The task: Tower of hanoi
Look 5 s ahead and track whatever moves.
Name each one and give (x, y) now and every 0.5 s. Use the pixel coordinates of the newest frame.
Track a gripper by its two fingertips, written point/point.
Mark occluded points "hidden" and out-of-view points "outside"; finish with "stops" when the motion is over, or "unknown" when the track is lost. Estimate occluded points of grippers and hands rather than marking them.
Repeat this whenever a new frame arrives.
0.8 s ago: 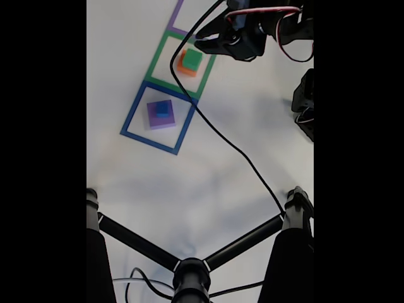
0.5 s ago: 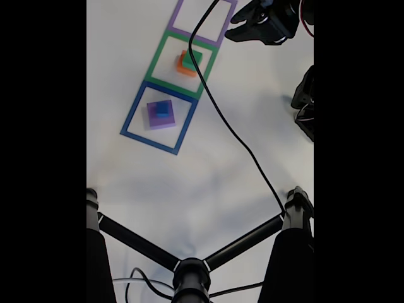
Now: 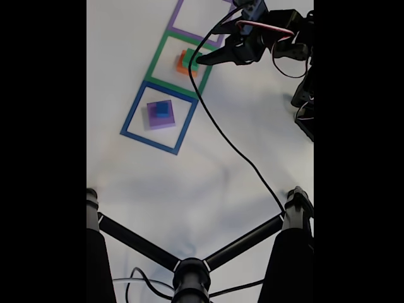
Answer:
green cube: (192, 60) (192, 60) (192, 60) (192, 60) (192, 60) (191, 60) (191, 60) (184, 46) (197, 14) (207, 5) (216, 3)
black robot gripper: (196, 61)/(211, 32) (188, 62)/(203, 32) (188, 67)/(203, 38) (184, 72)/(197, 42) (181, 72)/(192, 46) (181, 69)/(190, 48) (181, 67)/(188, 50) (172, 53)/(182, 35) (183, 18)/(194, 6) (193, 7)/(205, 0) (202, 3)/(215, 0)

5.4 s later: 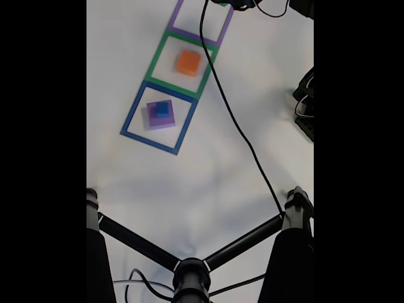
green cube: (222, 1) (214, 8) (208, 17) stops
black robot gripper: (209, 0)/(223, 0) (201, 12)/(215, 0) (196, 19)/(210, 7) (194, 22)/(209, 8) (192, 16)/(206, 4) (193, 11)/(203, 0) (215, 30)/(219, 19) (223, 50)/(225, 39) (196, 88)/(199, 64) (178, 109)/(180, 81) (167, 113)/(171, 83)

